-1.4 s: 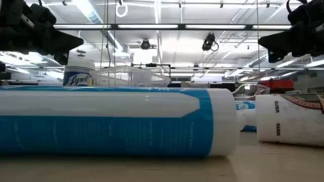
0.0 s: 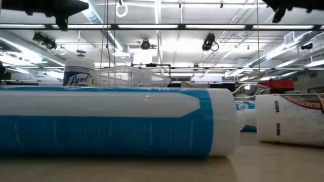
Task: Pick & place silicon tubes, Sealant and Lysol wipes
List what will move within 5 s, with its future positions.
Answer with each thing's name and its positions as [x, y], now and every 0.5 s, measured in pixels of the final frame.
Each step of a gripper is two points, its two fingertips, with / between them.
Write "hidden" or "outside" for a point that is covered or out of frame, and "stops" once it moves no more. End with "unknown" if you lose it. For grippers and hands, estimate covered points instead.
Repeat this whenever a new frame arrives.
robot's left gripper: [91, 7]/[91, 6] outside outside outside outside outside outside outside outside outside outside
robot's right gripper: outside outside outside outside outside outside outside/[189, 6] stops

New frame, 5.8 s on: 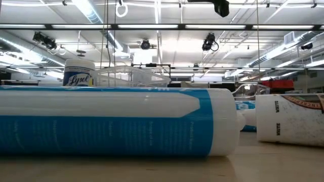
robot's left gripper: outside outside outside outside outside outside outside outside outside outside [5, 13]/outside

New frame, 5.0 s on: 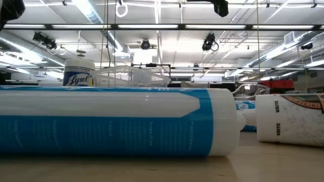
orange and white sealant tube: hidden hidden hidden [11, 39] [55, 25] [103, 13] [113, 24] [128, 45] [139, 64] [141, 76] [139, 80]
robot's left gripper: [5, 13]/outside [24, 22]/outside [14, 9]/outside outside outside outside [117, 3]/outside [133, 31]/[139, 27] [144, 50]/[150, 48] [146, 61]/[152, 59] [144, 66]/[150, 65]
robot's right gripper: outside/[187, 0] outside/[187, 0] outside/[187, 0] outside/[186, 0] outside outside outside outside/[181, 2] outside/[176, 3] stops

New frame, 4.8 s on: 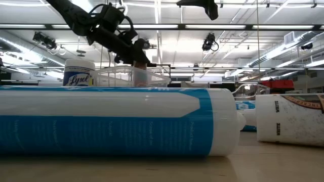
robot's left gripper: [144, 64]/[150, 62] [141, 71]/[147, 69] [143, 73]/[149, 72] [142, 74]/[149, 73] [141, 74]/[150, 73] [139, 72]/[149, 70] [140, 70]/[150, 68] [138, 52]/[147, 49] [124, 28]/[132, 17] [101, 29]/[107, 9] [93, 39]/[103, 15]
robot's right gripper: outside/[177, 4] outside/[176, 4] outside/[176, 4] outside/[176, 4] outside/[176, 4] outside/[176, 4] outside/[176, 4] outside/[176, 4] outside/[176, 3] outside outside

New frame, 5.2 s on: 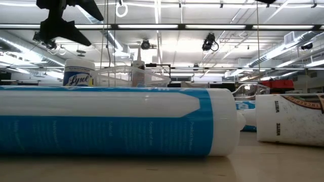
orange and white sealant tube: [293, 119] [293, 119] [293, 119] [293, 119] [293, 119] [292, 115] [287, 84] [277, 41] [258, 19] [227, 9] [207, 6]
robot's left gripper: [91, 45]/[103, 21] [88, 45]/[100, 20] [88, 44]/[99, 18] [86, 45]/[97, 22] [85, 46]/[96, 22] [85, 46]/[96, 22] [86, 45]/[97, 21] [87, 44]/[98, 19] [87, 44]/[98, 19] [89, 42]/[100, 15] outside
robot's right gripper: outside outside/[305, 61] outside/[307, 72] [283, 82]/[276, 102] [286, 131]/[279, 134] [284, 130]/[280, 132] [267, 89]/[267, 100] [238, 38]/[240, 49] [202, 7]/[209, 10] outside outside

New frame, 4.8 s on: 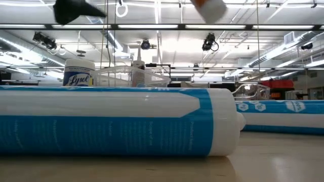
orange and white sealant tube: [207, 6] hidden hidden hidden hidden hidden hidden hidden hidden [149, 4] [132, 15]
robot's left gripper: [107, 15]/outside outside outside outside outside outside outside outside outside outside outside

